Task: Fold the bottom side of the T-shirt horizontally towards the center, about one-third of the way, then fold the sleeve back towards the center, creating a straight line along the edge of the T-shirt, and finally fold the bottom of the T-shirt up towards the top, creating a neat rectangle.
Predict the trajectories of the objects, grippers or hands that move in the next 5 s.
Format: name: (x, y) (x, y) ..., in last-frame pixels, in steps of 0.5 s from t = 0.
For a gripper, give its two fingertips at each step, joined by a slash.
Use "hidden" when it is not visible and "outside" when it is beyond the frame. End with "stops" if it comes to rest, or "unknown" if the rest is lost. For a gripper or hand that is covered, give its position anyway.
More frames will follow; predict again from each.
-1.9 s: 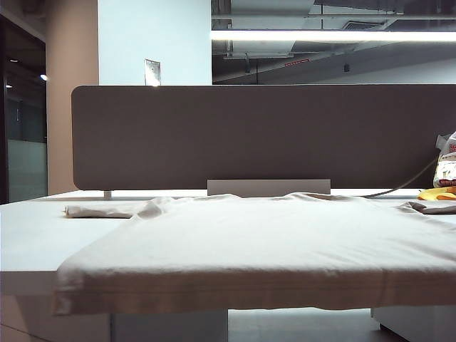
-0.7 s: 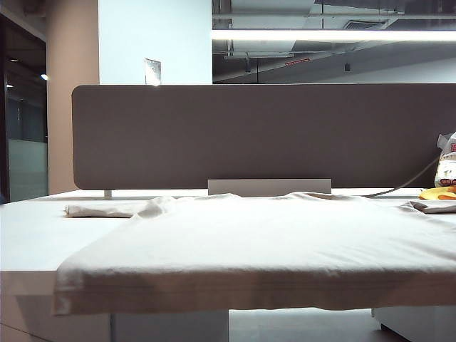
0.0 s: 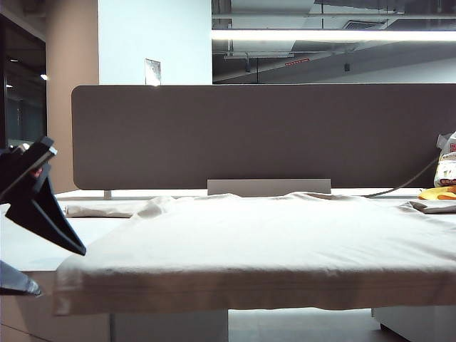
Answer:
beige T-shirt: (276, 252) (276, 252) (276, 252) (277, 252) (284, 247) (283, 224) (280, 213) (279, 213) stops
robot's left gripper: (37, 288)/(80, 251) (42, 289)/(84, 252) (50, 301)/(92, 265) (83, 287)/(85, 285) (102, 256)/(104, 254) (124, 190)/(126, 189) (130, 182)/(132, 181) (132, 178)/(133, 177) (126, 190)/(127, 189) (142, 196)/(144, 195) (113, 203)/(152, 185)
robot's right gripper: outside outside outside outside outside outside outside (436, 171)/(438, 173) (421, 177)/(424, 180) (423, 173)/(425, 175) (407, 152)/(440, 182)

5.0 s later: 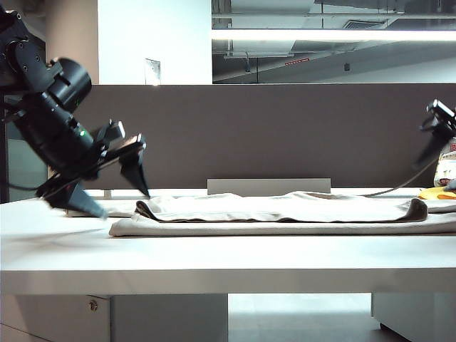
beige T-shirt: (276, 215) (276, 215) (277, 215) (278, 218) (275, 228) (270, 238) (266, 242) stops
robot's left gripper: (110, 211)/(150, 193) (115, 232)/(158, 211) (130, 232)/(141, 227) (122, 235)/(124, 235) (87, 242)/(89, 241) (58, 253)/(60, 252) (47, 253)/(97, 226) (68, 171)/(88, 162) (44, 189)/(79, 177) (29, 206)/(65, 197) (28, 203)/(63, 197)
robot's right gripper: (412, 161)/(442, 188) (432, 199)/outside (455, 218)/outside outside outside outside outside outside outside outside outside

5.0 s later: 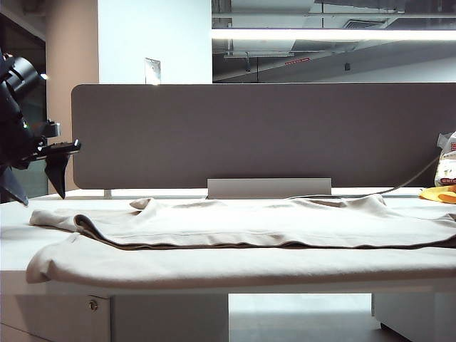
robot's left gripper: (28, 203)/(63, 197) (33, 216)/(66, 211) (42, 221)/(62, 218) (55, 220)/(56, 219) (100, 207)/(102, 206) (156, 182)/(157, 182) (194, 182)/(196, 182) (186, 184)/(222, 171) (191, 183)/(226, 169) (186, 191)/(223, 177) (187, 193)/(224, 177)
robot's right gripper: outside outside outside outside (450, 196)/(452, 198) (409, 171)/(411, 173) (350, 172)/(352, 174) (326, 157)/(353, 186) (282, 148)/(307, 183) (305, 165)/(328, 187) (350, 176)/(369, 180)

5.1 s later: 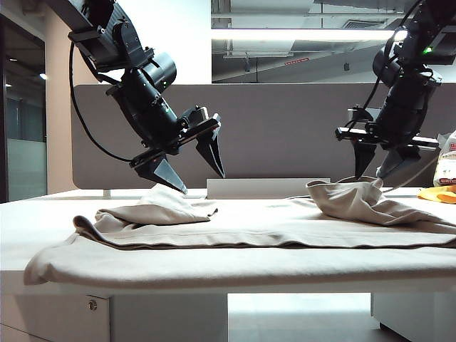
robot's left gripper: (188, 192)/(224, 176) (188, 191)/(225, 175) (188, 194)/(225, 177) (177, 189)/(209, 174) (147, 183)/(182, 167) (101, 179)/(142, 159) (60, 217)/(112, 200) (33, 239)/(90, 225) (14, 245)/(73, 236) (15, 261)/(74, 253) (30, 267)/(74, 260)
robot's right gripper: (355, 178)/(375, 181) (333, 156)/(352, 158) (331, 123)/(349, 123) (354, 142)/(373, 145) (392, 169)/(415, 175) (449, 174)/outside outside outside outside outside outside

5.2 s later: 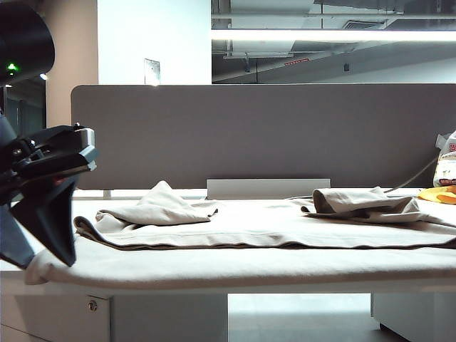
beige T-shirt: (266, 241) (268, 240) (270, 233) (271, 221) (271, 203) (272, 199) (275, 197) (276, 198) (273, 206) (271, 209) (271, 209)
robot's left gripper: (35, 267)/(71, 261) (59, 259)/(59, 259) (70, 243)/(72, 243) (92, 185)/(94, 185) (97, 138)/(98, 138) (138, 161)/(140, 161) (132, 151)/(133, 151) (141, 174)/(142, 174) (129, 167)/(162, 168) (134, 145)/(136, 145) (115, 99)/(116, 98)
robot's right gripper: outside outside outside outside (451, 155)/(453, 156) (415, 156)/(416, 156) (399, 156)/(401, 157) (395, 159)/(396, 160) (370, 153)/(404, 168) (393, 153)/(395, 154) (409, 123)/(411, 124)

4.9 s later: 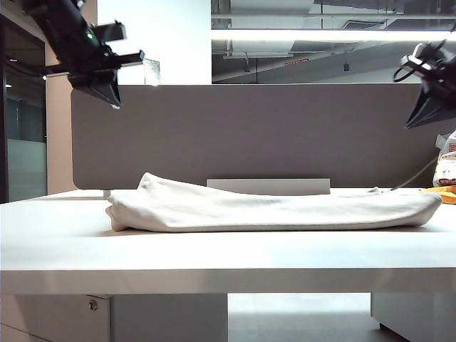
robot's left gripper: (120, 102)/(120, 102) (64, 86)/(66, 85) outside outside outside outside outside outside stops
robot's right gripper: (405, 125)/(406, 126) (445, 105)/(447, 106) outside outside outside outside outside outside outside outside outside

